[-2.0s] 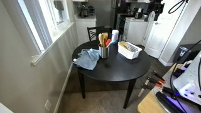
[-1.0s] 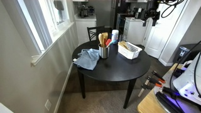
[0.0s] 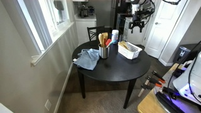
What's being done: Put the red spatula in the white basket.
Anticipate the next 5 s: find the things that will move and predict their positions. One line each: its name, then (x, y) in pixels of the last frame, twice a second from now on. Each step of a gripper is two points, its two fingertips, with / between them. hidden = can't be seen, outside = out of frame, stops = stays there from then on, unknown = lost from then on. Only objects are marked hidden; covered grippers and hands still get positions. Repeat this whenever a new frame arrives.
gripper: (141, 32)/(133, 33) (140, 32)/(132, 33) (138, 35)/(130, 36) (132, 43)/(125, 44) (124, 40)/(117, 39) (119, 40)/(112, 39) (119, 40)/(112, 39) (116, 39)/(109, 38) (112, 42)/(106, 40) (110, 42)/(107, 42) (108, 40)/(108, 40)

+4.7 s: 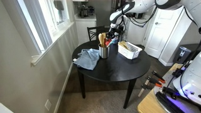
gripper: (109, 42)/(107, 41) (108, 40)/(108, 40) (107, 38)/(107, 38) (106, 31)/(105, 31) (111, 34)/(106, 33) (114, 37)/(107, 37) (113, 40)/(106, 39) (110, 41)/(106, 40) (109, 41)/(108, 41) (108, 36)/(107, 36) (108, 28)/(108, 28)

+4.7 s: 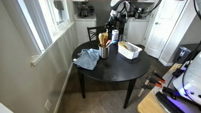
red spatula: (106, 48) (106, 48) (106, 48) (106, 48) (106, 48) (106, 48) (106, 47) (105, 40) (104, 33) (102, 26) (105, 24)
gripper: (108, 33)/(107, 32) (108, 28)/(108, 28) (112, 34)/(109, 33) (115, 40)/(109, 40) (113, 42)/(108, 42) (111, 43)/(109, 42) (109, 41)/(109, 41) (108, 32)/(107, 32) (105, 23)/(104, 23) (103, 17)/(103, 17) (107, 15)/(107, 15)

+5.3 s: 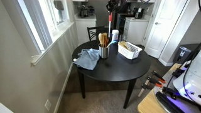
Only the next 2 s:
red spatula: (110, 24) (116, 31) (126, 37) (130, 40) (125, 46)
gripper: (110, 15)/(110, 15) (116, 22)/(116, 22) (123, 28)/(123, 28) (127, 32)/(127, 32) (126, 32)/(125, 33)

